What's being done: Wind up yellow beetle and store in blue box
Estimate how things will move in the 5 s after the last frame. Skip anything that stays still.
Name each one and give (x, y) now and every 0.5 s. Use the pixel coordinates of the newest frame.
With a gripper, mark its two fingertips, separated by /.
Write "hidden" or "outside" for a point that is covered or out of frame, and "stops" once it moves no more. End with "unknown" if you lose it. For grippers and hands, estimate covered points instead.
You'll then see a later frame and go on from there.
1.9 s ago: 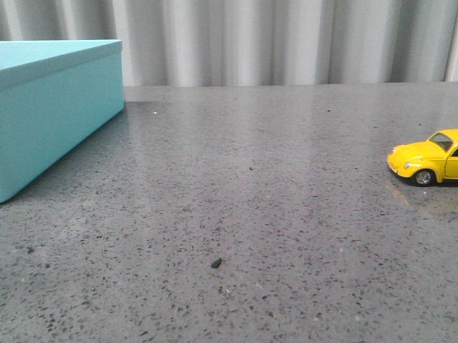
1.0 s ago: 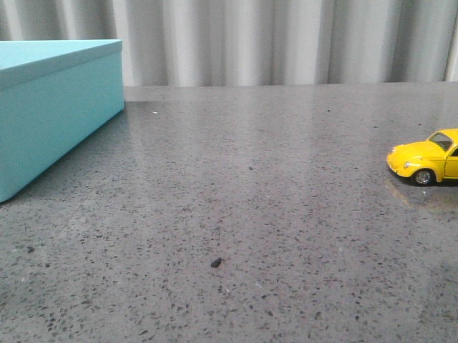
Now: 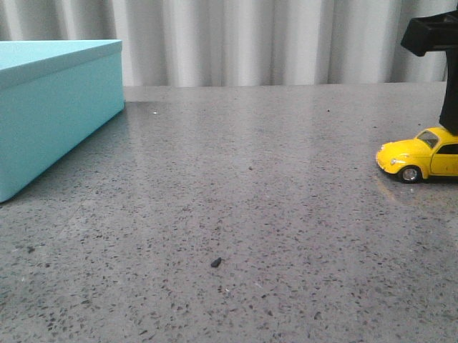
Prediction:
yellow toy beetle car: (433, 155) (431, 154) hidden (446, 152) (284, 153) (120, 153) (111, 153) (111, 153) (111, 153) (110, 154) (115, 97)
robot's left gripper: outside outside outside outside outside outside (59, 24)/(73, 27) (112, 71)/(103, 93) (126, 126)/(114, 152) (130, 144)/(120, 167) (151, 70)/(146, 86)
robot's right gripper: (408, 129)/(408, 129) (404, 133)/(404, 133) outside outside outside outside outside outside outside outside outside

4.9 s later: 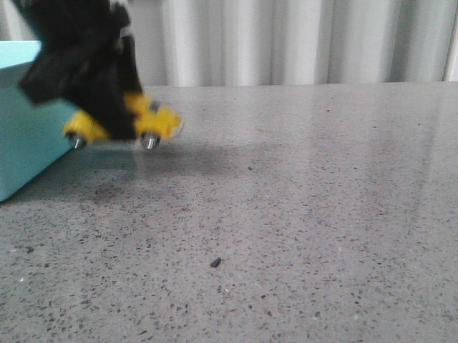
yellow toy beetle car: (122, 121) (84, 3) hidden hidden hidden hidden hidden hidden hidden hidden hidden
robot's left gripper: (139, 117)/(133, 133) outside/(118, 8) outside/(2, 22) outside/(4, 121) outside/(24, 48) outside outside outside outside outside outside

